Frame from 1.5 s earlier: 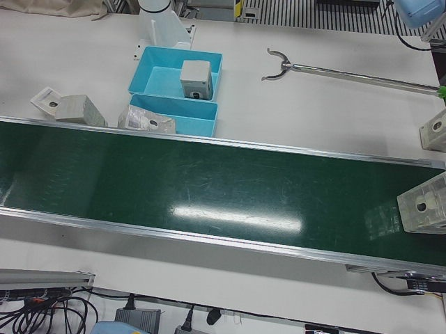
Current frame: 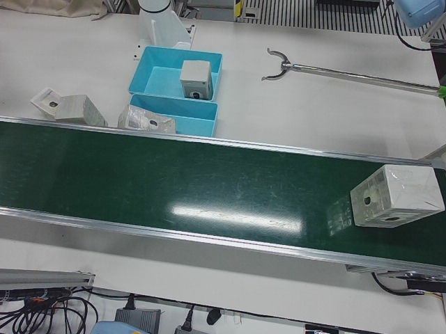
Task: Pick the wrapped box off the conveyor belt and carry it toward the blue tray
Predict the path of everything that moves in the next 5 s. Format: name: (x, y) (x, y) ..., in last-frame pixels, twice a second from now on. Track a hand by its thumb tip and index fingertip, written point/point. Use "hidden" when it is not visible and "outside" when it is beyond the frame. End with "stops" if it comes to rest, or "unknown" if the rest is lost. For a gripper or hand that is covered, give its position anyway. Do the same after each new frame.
plastic-wrapped white box: (396, 196) (379, 195) (361, 193) (344, 191) (326, 188) (309, 186) (293, 184) (276, 182) (259, 180) (242, 178) (224, 176)

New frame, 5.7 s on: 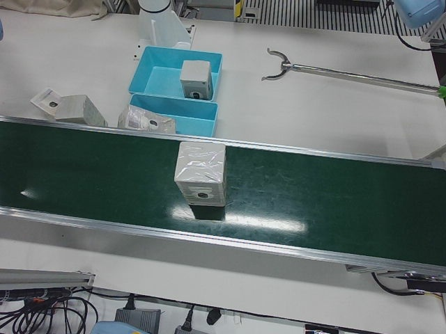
plastic-wrapped white box: (201, 174) (185, 172) (169, 170) (153, 168) (138, 166) (123, 164) (106, 163) (91, 161) (76, 160) (62, 158) (48, 156)
white box with dark circles: (197, 81) (197, 81) (200, 79) (221, 69) (286, 87) (430, 154) (439, 159) stops
metal reacher tool: (355, 77) (358, 76) (359, 75) (352, 73) (353, 77) (365, 95) (362, 104) (371, 103) (380, 100) hidden hidden

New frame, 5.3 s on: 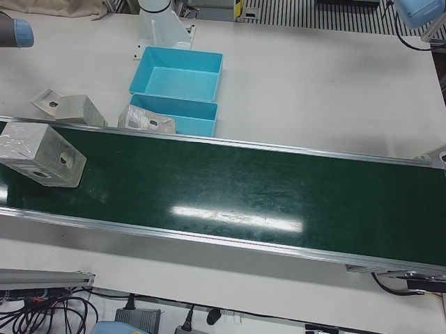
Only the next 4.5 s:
plastic-wrapped white box: (40, 155) (29, 154) (19, 152) (16, 141) (16, 127) (23, 108) (68, 61) (107, 51) (145, 57) (182, 63)
metal reacher tool: hidden hidden (366, 79) (364, 80) (361, 82) stops
plastic-wrapped white box: hidden hidden hidden hidden hidden hidden (443, 216) (436, 213) (428, 208) (419, 204)
box in crinkled plastic wrap: (146, 123) (146, 123) (146, 123) (146, 123) (146, 123) (146, 123) (146, 123) (147, 125) (148, 129) (148, 132)
five-fingered robot hand: outside outside outside outside outside (11, 79)/(6, 135) (49, 23)/(47, 79) (67, 12)/(61, 64) (78, 19)/(64, 66) (89, 26)/(67, 68)

